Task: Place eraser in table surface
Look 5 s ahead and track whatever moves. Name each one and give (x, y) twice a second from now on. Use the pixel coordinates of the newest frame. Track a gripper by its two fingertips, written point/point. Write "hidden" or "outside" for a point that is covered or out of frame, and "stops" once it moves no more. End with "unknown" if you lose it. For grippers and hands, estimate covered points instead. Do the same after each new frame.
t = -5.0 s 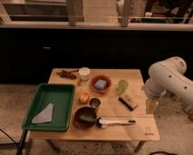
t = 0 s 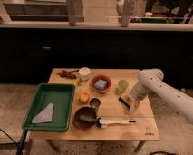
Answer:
black and grey eraser: (128, 103) (128, 103) (128, 105) (128, 106) (128, 108) (128, 109) (128, 109) (127, 109) (126, 106) (125, 104) (124, 101)
robot's right gripper: (131, 111)/(130, 95) (131, 112)/(130, 96) (131, 113)/(131, 97) (131, 112)/(130, 100) (130, 109)/(130, 102) (131, 110)/(130, 103) (131, 111)/(130, 105) (130, 109)/(129, 106) (130, 104)/(129, 103) (131, 99)/(130, 98) (129, 100)/(128, 99)

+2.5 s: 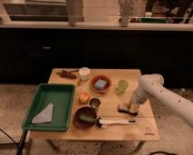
black and grey eraser: (128, 109) (128, 109) (127, 109) (126, 106) (125, 104) (124, 101) (120, 104) (116, 106) (112, 108) (110, 108) (111, 108)
robot's right gripper: (131, 110)/(130, 103) (131, 111)/(130, 105) (130, 109)/(129, 106) (130, 104)/(129, 103) (131, 99)/(130, 98) (129, 100)/(128, 99) (124, 102)/(123, 101) (120, 103)/(119, 102) (115, 105)/(115, 104) (114, 108)/(111, 104) (118, 111)/(108, 99)

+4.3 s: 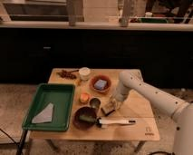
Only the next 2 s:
robot's right gripper: (113, 106)/(112, 105) (116, 110)/(109, 101) (120, 112)/(108, 98) (123, 112)/(112, 98) (124, 110)/(112, 96)

